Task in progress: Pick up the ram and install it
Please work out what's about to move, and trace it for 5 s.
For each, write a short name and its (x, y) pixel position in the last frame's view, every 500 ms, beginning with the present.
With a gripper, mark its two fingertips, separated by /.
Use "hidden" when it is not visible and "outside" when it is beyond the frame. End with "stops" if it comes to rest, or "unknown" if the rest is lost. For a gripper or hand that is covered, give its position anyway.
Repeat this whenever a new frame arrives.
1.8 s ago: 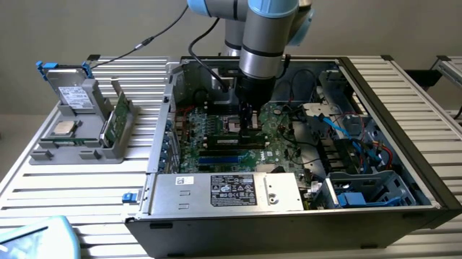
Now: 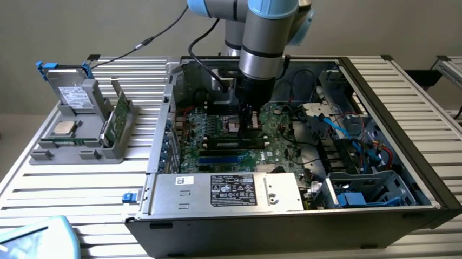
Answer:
gripper: (242, 138)/(243, 144) (241, 136)/(243, 144) (239, 133)/(241, 141) (236, 131)/(238, 139) (236, 128)/(238, 137) (236, 128)/(237, 136) (236, 131)/(237, 134) stops

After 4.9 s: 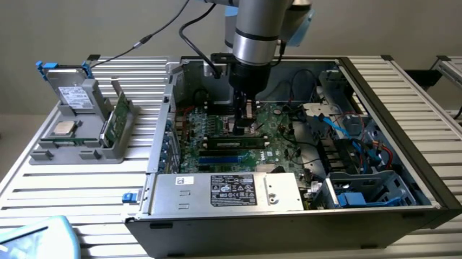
gripper: (238, 132)/(238, 132) (245, 132)/(245, 133) (248, 134)/(249, 134) (249, 136)/(249, 137) (249, 137)/(249, 138) (249, 138)/(249, 138) (249, 138)/(249, 138) (247, 136)/(247, 136) (241, 136)/(241, 136) (237, 136)/(237, 136) (236, 137)/(236, 137)

